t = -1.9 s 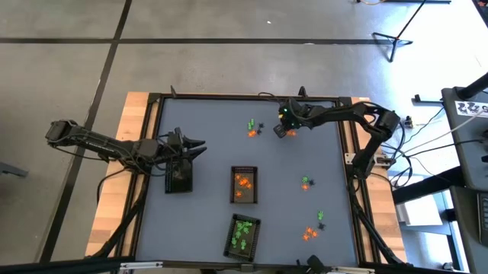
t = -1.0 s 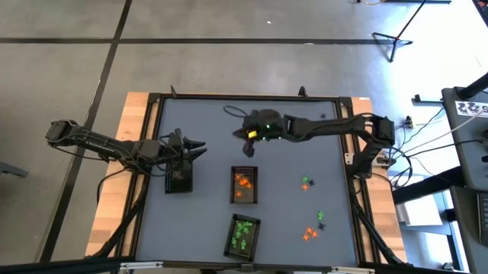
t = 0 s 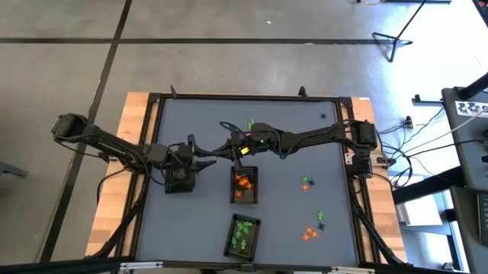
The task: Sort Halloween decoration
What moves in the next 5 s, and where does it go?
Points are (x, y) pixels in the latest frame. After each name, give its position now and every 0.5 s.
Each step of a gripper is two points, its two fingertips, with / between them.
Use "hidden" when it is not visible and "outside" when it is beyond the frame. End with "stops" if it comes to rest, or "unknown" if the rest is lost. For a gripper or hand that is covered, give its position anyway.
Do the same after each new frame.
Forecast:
black toy spider: (212, 153) (212, 152) (212, 150) (212, 149) (211, 149) (212, 148) (212, 146) (218, 139) stops
robot's left gripper: (216, 155)/(217, 162) (215, 147)/(217, 157) (214, 144)/(216, 153) (214, 147)/(215, 150) (215, 149)/(215, 149) (214, 148)/(216, 154) (214, 146)/(216, 153) (213, 151)/(214, 154) (211, 150)/(213, 155) (211, 141)/(215, 147) (216, 140)/(219, 145)
robot's right gripper: (212, 153)/(212, 153) (212, 152)/(212, 152) (212, 150)/(212, 150) (212, 151)/(212, 151) (212, 151)/(212, 151) (212, 147)/(212, 147) (212, 146)/(212, 146) (217, 150)/(217, 150) (228, 151)/(228, 151) (246, 148)/(246, 148) (252, 149)/(252, 149)

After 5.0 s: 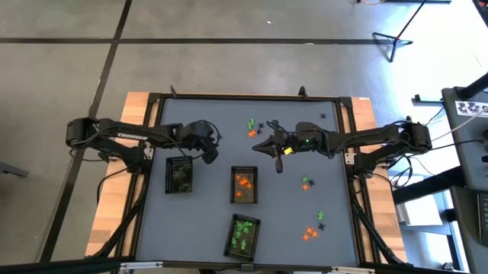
robot's left gripper: (216, 140)/(219, 145) (210, 138)/(213, 143) (210, 134)/(214, 139) (213, 135)/(217, 138) (218, 134)/(222, 137) (218, 134)/(221, 137) (221, 136)/(222, 136) (197, 147)/(197, 147) (179, 168)/(179, 168) stops
robot's right gripper: (252, 149)/(252, 149) (253, 150)/(253, 150) (254, 145)/(254, 145) (261, 137)/(261, 137) (261, 140)/(261, 140) stops

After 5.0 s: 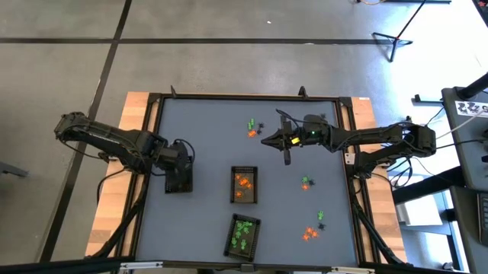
robot's right gripper: (261, 142)/(261, 142) (261, 142)/(261, 142) (261, 143)/(261, 143) (264, 137)/(264, 137) (296, 117)/(296, 117) (314, 114)/(321, 111) (315, 117)/(323, 114) (320, 116)/(323, 115) (320, 119)/(324, 118) (322, 119)/(323, 118) (317, 121)/(317, 121)

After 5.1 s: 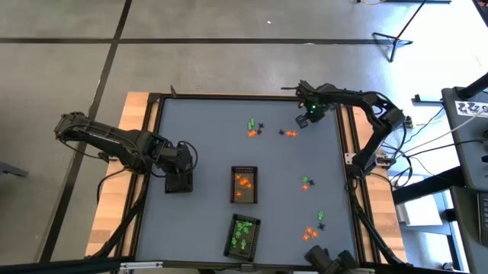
black toy spider: hidden hidden (230, 159) (224, 182) (225, 190) (226, 190) (226, 190) (226, 190) (226, 190) hidden hidden
robot's left gripper: (182, 169)/(183, 175) (182, 169)/(183, 175) (182, 169)/(183, 175) (183, 169)/(185, 175) (183, 169)/(185, 175) (207, 153)/(210, 159) (227, 161)/(229, 168) (228, 165)/(229, 171) (224, 172)/(225, 178) (222, 180)/(222, 186) (223, 184)/(223, 190)
robot's right gripper: (313, 121)/(313, 121) (278, 120)/(278, 120) (236, 152)/(236, 152) (221, 173)/(221, 173) (220, 173)/(220, 173) (229, 164)/(229, 164) (252, 161)/(252, 161) (258, 161)/(258, 161) stops

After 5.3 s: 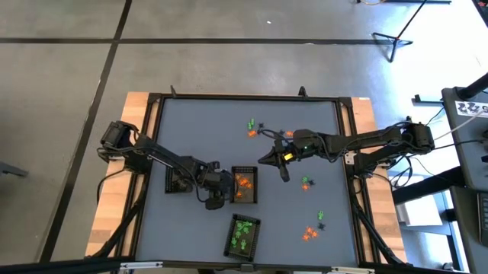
robot's left gripper: (223, 186)/(223, 193) (222, 189)/(222, 192) (222, 191)/(222, 191) (207, 181)/(207, 181) (192, 175)/(192, 175) (178, 170)/(178, 170) (180, 171)/(180, 171) (191, 165)/(193, 171) (201, 168)/(202, 175) (209, 162)/(210, 169) (211, 156)/(212, 162)
robot's right gripper: (258, 162)/(258, 162) (258, 162)/(258, 162) (258, 162)/(258, 162) (258, 162)/(258, 162) (258, 162)/(258, 162) (258, 162)/(258, 162) (258, 162)/(258, 162) (258, 159)/(258, 159) (258, 159)/(258, 159) (259, 157)/(259, 157) (267, 140)/(267, 140)

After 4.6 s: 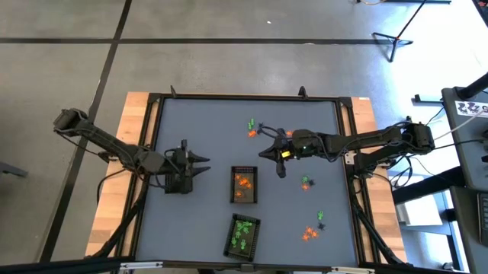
orange toy pumpkin: (288, 133) hidden hidden (288, 133) (285, 136) (274, 140) (262, 146) (249, 155) stops
orange toy pumpkin: hidden hidden hidden hidden hidden hidden (267, 138) (264, 129) stops
robot's right gripper: (259, 154)/(259, 154) (271, 137)/(271, 137) (288, 128)/(292, 124) (292, 135)/(296, 131) (293, 137)/(295, 136) (291, 135)/(291, 135) (271, 147)/(271, 147) (265, 141)/(265, 141) (264, 135)/(266, 130) (261, 132)/(263, 129) (264, 131)/(264, 131)

